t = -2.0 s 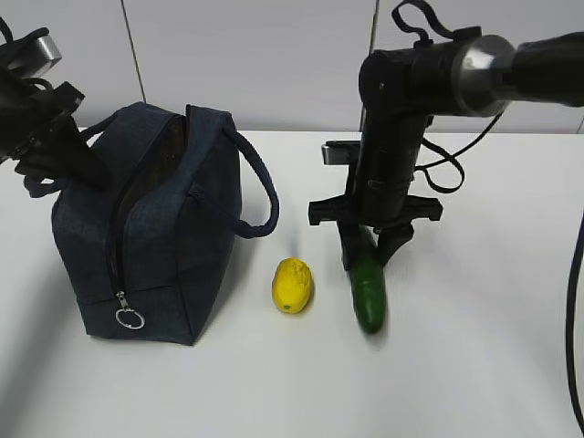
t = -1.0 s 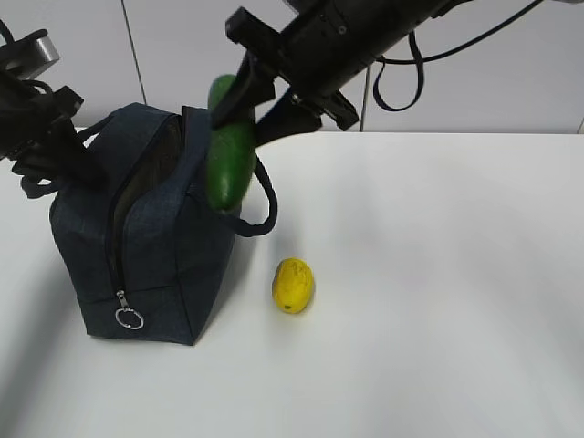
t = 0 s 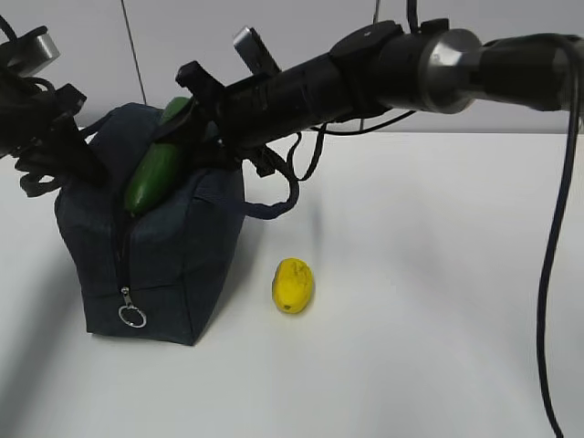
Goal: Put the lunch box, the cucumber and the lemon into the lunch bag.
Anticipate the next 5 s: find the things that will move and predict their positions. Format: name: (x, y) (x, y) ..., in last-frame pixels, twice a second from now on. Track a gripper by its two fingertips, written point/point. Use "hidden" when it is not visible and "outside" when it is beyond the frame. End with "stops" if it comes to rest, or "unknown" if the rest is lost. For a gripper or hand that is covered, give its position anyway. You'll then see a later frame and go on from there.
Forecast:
dark blue lunch bag: (151, 224) (155, 224) (151, 223) (173, 209) (176, 208) (172, 211) (169, 210) (159, 210) (145, 211) (130, 212) (130, 212)
green cucumber: (158, 157) (171, 176) hidden hidden hidden hidden hidden hidden hidden hidden hidden
robot's left gripper: (103, 181)/(103, 181) (103, 180)/(103, 180) (103, 180)/(103, 180) (102, 181)/(102, 180) (101, 182)/(102, 182) (102, 182)/(102, 182) (96, 185)/(97, 185) (78, 183)/(78, 183) (70, 170)/(70, 170) (61, 176)/(61, 176) (60, 176)/(60, 176)
robot's right gripper: (160, 141)/(180, 160) (171, 164)/(201, 185) (160, 142)/(195, 166) (196, 88)/(237, 102) (184, 92)/(216, 106) (131, 60)/(158, 80) outside outside (282, 142)/(311, 145) (301, 213)/(330, 216) (267, 263)/(310, 261)

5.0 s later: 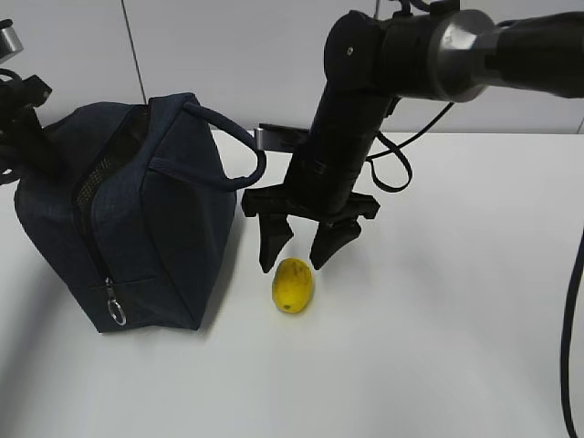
dark blue lunch bag: (130, 212) (130, 212) (129, 212) (129, 212) (129, 212) (129, 212) (129, 212) (150, 207) (157, 207) stops
yellow lemon: (292, 286) (292, 286) (292, 286) (293, 284) (300, 278) (318, 255) (267, 173) (184, 105) (168, 113) (150, 189) (135, 252)
robot's left gripper: (60, 176)/(60, 176) (58, 177)/(58, 177) (57, 178)/(57, 178) (56, 179)/(56, 179) (55, 179)/(55, 179) (55, 179)/(55, 179) (55, 179)/(55, 179) (101, 149)/(101, 149) (105, 143)/(105, 143) stops
robot's right gripper: (267, 263)/(310, 261) (268, 272)/(311, 271) (266, 279)/(307, 278) (270, 281)/(305, 281) (282, 283)/(312, 280) (298, 260)/(328, 254) (254, 170)/(287, 171) (155, 83)/(190, 99) (150, 96)/(182, 112) (151, 114)/(194, 133) (147, 127)/(191, 143)

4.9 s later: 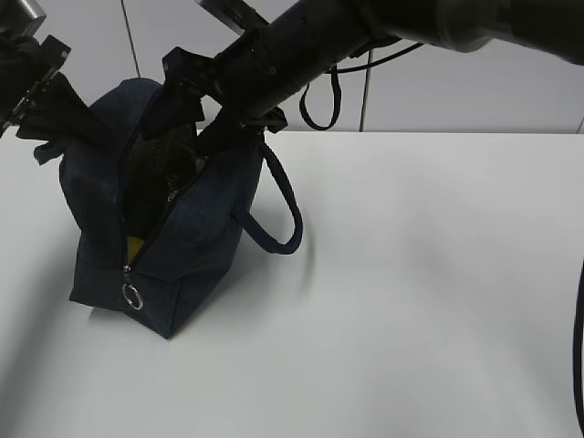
dark blue lunch bag: (157, 207) (156, 207) (156, 207) (156, 207) (156, 208) (162, 209) (188, 189) (222, 176) (253, 168) (261, 165) (260, 174)
pale green lunch box: hidden hidden hidden hidden hidden (188, 228) (209, 208) (241, 193) (270, 182) (276, 175) hidden
robot's left gripper: (106, 142)/(106, 142) (104, 144)/(104, 144) (104, 145)/(104, 145) (104, 145)/(104, 145) (104, 145)/(104, 145) (112, 146)/(112, 146) (144, 136)/(144, 136) (193, 119)/(193, 119) (227, 112)/(227, 112) (229, 123)/(229, 122) (220, 130)/(237, 105)
robot's right gripper: (148, 132)/(192, 148) (178, 96)/(225, 108) (220, 98)/(269, 110) (214, 154)/(263, 163) (217, 176)/(265, 184) (234, 181)/(261, 184) (277, 171)/(278, 171) (305, 139)/(305, 139) (309, 131)/(309, 131) (313, 128)/(313, 128) (295, 128)/(335, 123)

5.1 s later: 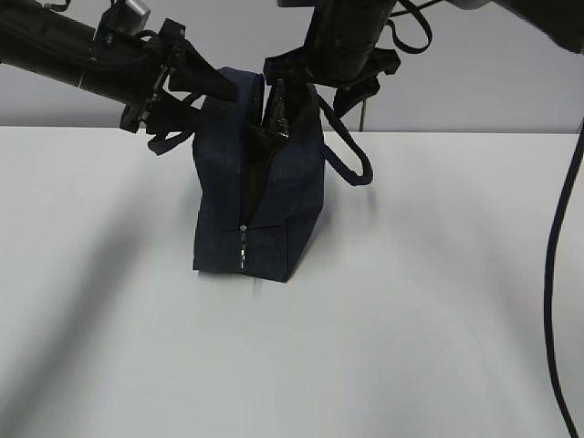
robot's left gripper: (216, 123)/(233, 96) (174, 102)/(187, 79) (110, 95)/(127, 89) (67, 83)/(85, 84) (57, 71)/(76, 73) (43, 61)/(62, 62) (46, 65)/(66, 66) stops
robot's right gripper: (292, 118)/(333, 113) (288, 84)/(328, 81) (282, 40)/(322, 32) (285, 67)/(326, 51) (357, 100)/(403, 81) (381, 177)/(425, 156) (344, 204)/(385, 186) (311, 237)/(347, 215) (263, 267)/(296, 245) (248, 272)/(281, 253) (233, 276)/(265, 260)

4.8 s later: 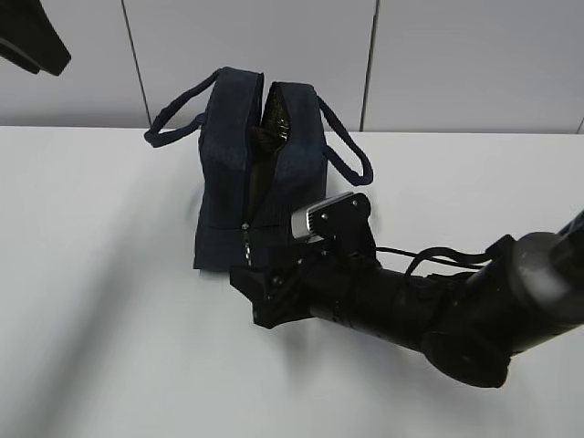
robot's left gripper: (46, 65)/(61, 67) (46, 65)/(61, 67) (46, 65)/(61, 67) (46, 65)/(61, 67) (46, 65)/(61, 67) (46, 65)/(62, 66) (50, 65)/(65, 65) (54, 64)/(69, 64) (54, 64)/(69, 64) (63, 61)/(79, 60) (56, 111)/(71, 111)
robot's right gripper: (237, 276)/(269, 259) (225, 271)/(257, 256) (224, 275)/(255, 260) (227, 259)/(259, 247) (229, 259)/(260, 248) (234, 256)/(257, 248) (238, 256)/(254, 251) (246, 254)/(249, 253) (248, 256)/(248, 256) (247, 250)/(247, 250) (247, 249)/(247, 249)

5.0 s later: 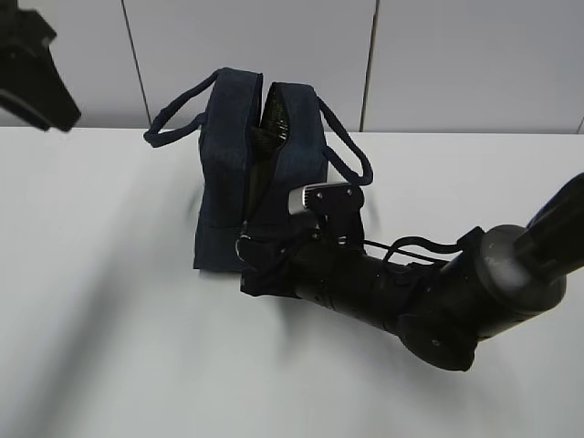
robot's left gripper: (56, 126)/(72, 126) (77, 210)/(92, 213) (102, 226)/(115, 230) (120, 240)/(133, 245) (143, 237)/(156, 243) (165, 243)/(182, 252) (176, 239)/(194, 248) (171, 250)/(190, 258) (171, 256)/(191, 262) (204, 265)/(222, 274) (198, 230)/(225, 241)
robot's right gripper: (247, 249)/(247, 249) (246, 246)/(246, 246) (251, 238)/(251, 238) (258, 228)/(258, 228) (262, 218)/(262, 218) (264, 204)/(264, 204) (262, 177)/(262, 177) (261, 162)/(261, 162) (260, 154)/(260, 154) (261, 154)/(261, 154) (261, 143)/(261, 143)

